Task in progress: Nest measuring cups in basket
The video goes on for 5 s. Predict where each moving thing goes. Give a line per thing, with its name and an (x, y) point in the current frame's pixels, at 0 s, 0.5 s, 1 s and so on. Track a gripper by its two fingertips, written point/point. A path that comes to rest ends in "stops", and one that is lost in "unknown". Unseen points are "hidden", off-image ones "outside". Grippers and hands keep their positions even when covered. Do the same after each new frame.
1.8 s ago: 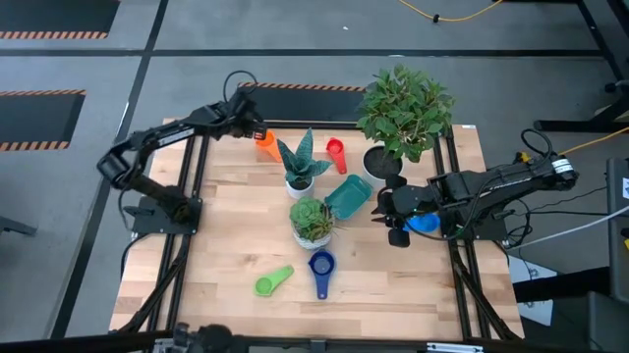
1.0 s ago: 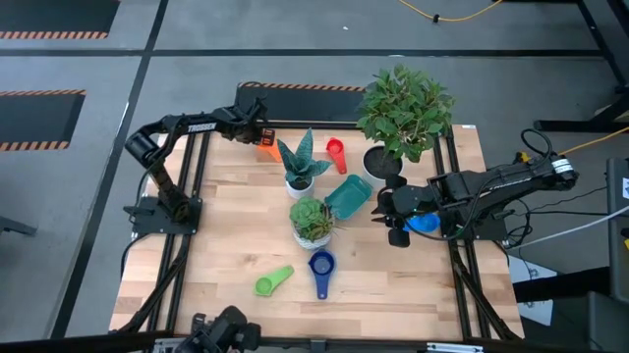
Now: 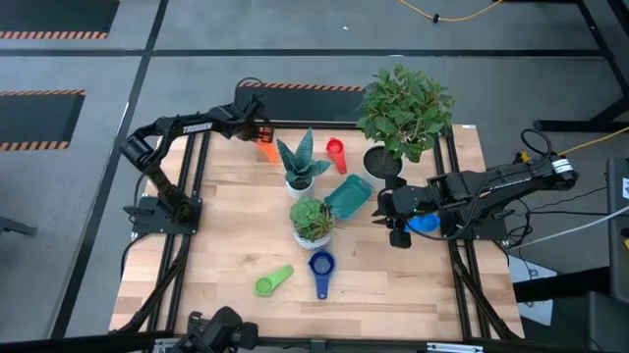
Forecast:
orange measuring cup: (266, 143) (263, 122) (270, 145) (296, 206) (320, 265) (322, 276) stops
robot's left gripper: (255, 135)/(255, 135) (248, 108)/(249, 108) (261, 135)/(261, 135) (299, 193)/(299, 193) (318, 248)/(318, 248) (318, 260)/(318, 261) (313, 254)/(314, 254) (313, 253)/(313, 253) (313, 256)/(313, 257) stops

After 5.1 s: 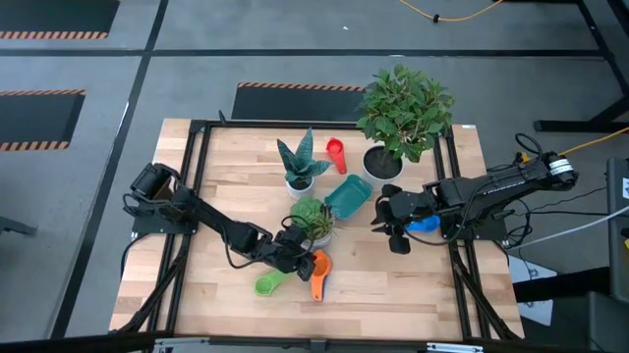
robot's right gripper: (373, 230)/(372, 225) (374, 232)/(373, 227) (398, 238)/(398, 232) (418, 222)/(420, 218) (422, 211)/(424, 206) (423, 211)/(423, 206) (427, 216)/(428, 211) stops

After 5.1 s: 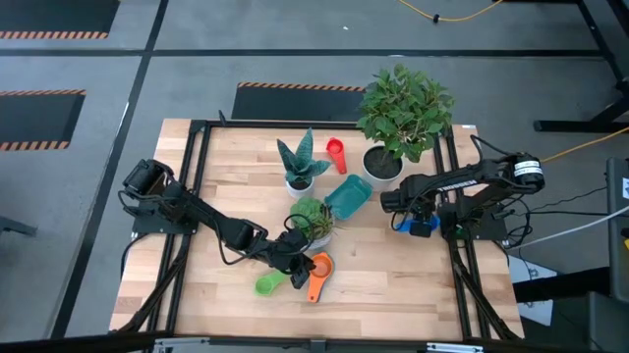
light blue measuring cup: (421, 223) (420, 223) (413, 226) (386, 239) (355, 260) (333, 276) (327, 278) (326, 275) (325, 272) (324, 272) (321, 274)
robot's left gripper: (314, 263)/(316, 267) (314, 264)/(316, 267) (312, 273)/(313, 277) (299, 296)/(300, 301) stops
robot's right gripper: (427, 215)/(428, 210) (426, 213)/(426, 212) (422, 215)/(422, 215) (391, 223)/(391, 223) (349, 243)/(348, 243) (326, 261)/(325, 260) (324, 261)/(323, 261) (323, 257)/(322, 255) stops

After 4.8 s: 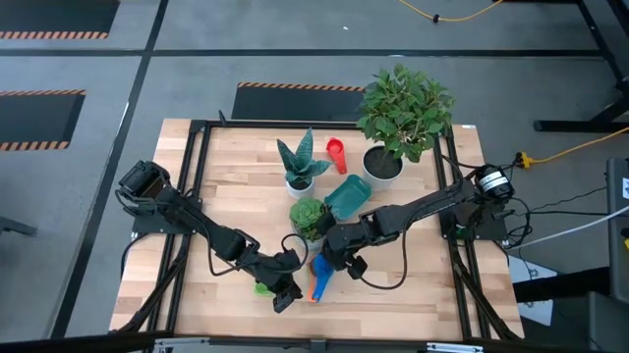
robot's right gripper: (323, 256)/(322, 253) (326, 259)/(319, 250) (335, 257)/(328, 248) (354, 245)/(349, 233) (357, 214)/(357, 201) (346, 179)/(349, 168) (336, 172)/(340, 162) (338, 167)/(342, 158) (333, 158)/(337, 149) stops

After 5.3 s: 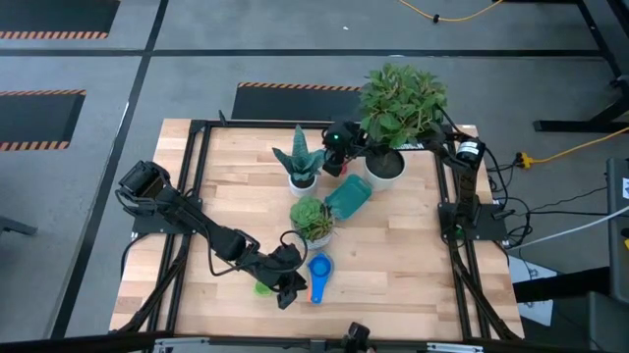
red measuring cup: (337, 155) (337, 155) (339, 155) (340, 155) (342, 153) (342, 145) (337, 147) (340, 170) (351, 201) (362, 233) (374, 265)
robot's right gripper: (329, 154)/(334, 146) (330, 154)/(334, 147) (331, 157)/(335, 151) (332, 155)/(334, 153) (334, 154)/(335, 153) (333, 143)/(334, 142) (324, 149)/(325, 148) (327, 166)/(327, 165) (344, 220)/(344, 219) (357, 249)/(357, 247) (358, 265)/(358, 263)

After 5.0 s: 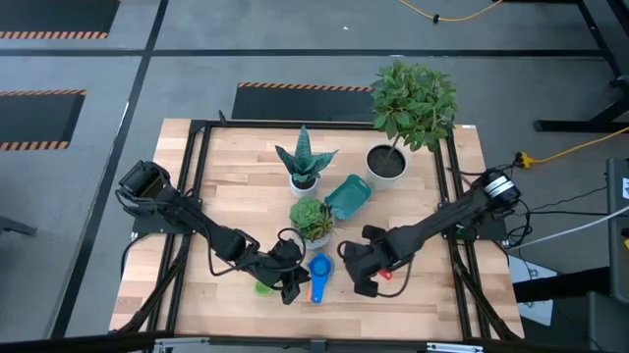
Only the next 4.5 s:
robot's right gripper: (358, 265)/(358, 263) (356, 258)/(356, 257) (354, 259)/(356, 255) (353, 258)/(355, 254) (362, 240)/(361, 235) (366, 240)/(365, 235) (360, 239)/(359, 235) stops

